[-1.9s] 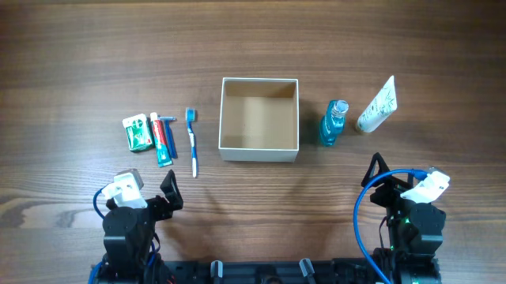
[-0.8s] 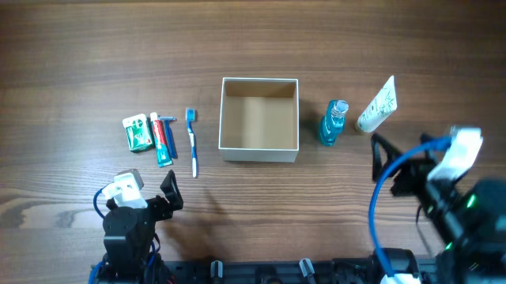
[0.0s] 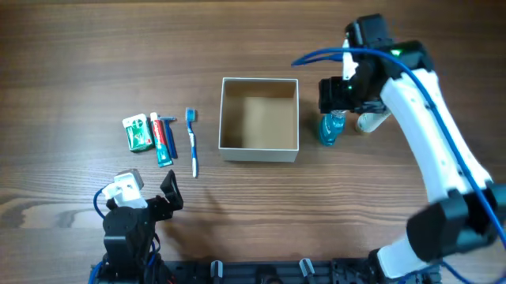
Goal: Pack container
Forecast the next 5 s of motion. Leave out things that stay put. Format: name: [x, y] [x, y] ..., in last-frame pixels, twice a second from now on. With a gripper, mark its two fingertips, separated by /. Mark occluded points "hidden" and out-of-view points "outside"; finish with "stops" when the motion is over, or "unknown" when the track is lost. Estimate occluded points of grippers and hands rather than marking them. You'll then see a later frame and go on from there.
blue mouthwash bottle: [333, 123] [334, 121] [314, 113] [285, 103] [287, 105] [288, 105] [288, 105] [288, 105] [288, 105] [288, 105] hidden
white lotion tube: [378, 107] [378, 107] [378, 107] [378, 107] [378, 107] [378, 107] [378, 107] [380, 109] [339, 123] [288, 119] [275, 118]
robot's right gripper: [323, 109]/[358, 108] [331, 125]/[340, 125] [334, 119]/[347, 117] [276, 113]/[288, 111] [279, 105]/[304, 105] [298, 96]/[338, 94] [389, 87]/[420, 95] [387, 108]/[389, 109] [354, 136]/[357, 136] [295, 119]/[298, 119] [275, 122]/[301, 117]

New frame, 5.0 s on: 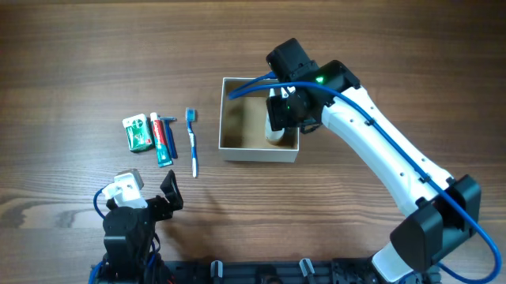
green soap pack: [138, 133] [138, 133] [138, 133] [138, 133] [138, 133] [157, 126] [189, 114] [220, 103] [244, 116] [251, 126] [251, 125]
robot's left gripper: [134, 182]/[171, 173] [134, 182]/[171, 173] [135, 172]/[171, 164] [118, 129]/[160, 115] [116, 142]/[151, 126] [122, 139]/[150, 128] [129, 141]/[142, 135] [179, 80]/[196, 79] [245, 119]/[260, 120] [238, 107]/[261, 107] [148, 121]/[181, 113]
robot's right gripper: [275, 122]/[301, 117] [391, 83]/[440, 97] [385, 86]/[425, 107] stops

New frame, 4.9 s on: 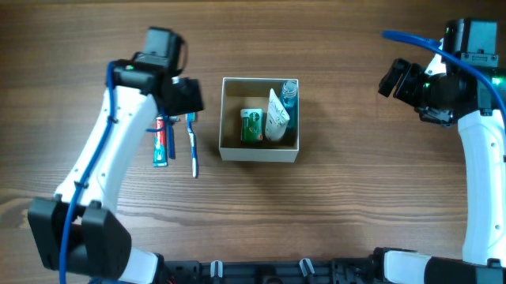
red and teal toothpaste tube: [160, 140] [160, 140] [155, 144] [155, 149] [184, 141] [220, 130] [232, 126] stops
blue razor: [171, 136] [171, 136] [170, 136] [169, 137] hidden hidden [168, 137] [168, 137] [168, 132] [209, 127] [238, 127]
robot's left gripper: [160, 109]/[195, 103] [142, 134]/[167, 128] [148, 134]/[162, 130] [154, 143]/[156, 142] [214, 90]/[217, 90] [236, 112]/[249, 113] [160, 101]/[191, 96] [159, 137]/[179, 131] [170, 137]/[171, 137] [216, 108]/[216, 108] [233, 125]/[244, 125]

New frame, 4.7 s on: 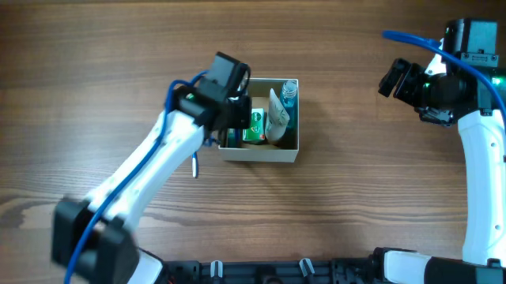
blue and white toothbrush: [192, 141] [192, 141] [192, 141] [186, 148] [191, 115] [225, 119] [239, 121] stops
robot's left gripper: [238, 112]/[239, 112] [217, 108]/[241, 108] [170, 134]/[190, 130] [186, 138]/[187, 138] [193, 106]/[193, 106] [240, 101]/[241, 101] [232, 111]/[246, 109] [134, 102]/[179, 89] [115, 126]/[163, 114] [126, 179]/[165, 168] [144, 181]/[180, 175]

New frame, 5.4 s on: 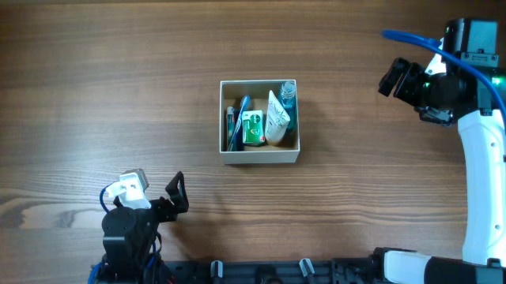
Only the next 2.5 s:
robot's right gripper: [383, 86]/[424, 107] [394, 74]/[444, 83] [364, 165]/[406, 166] [354, 165]/[393, 166] stops

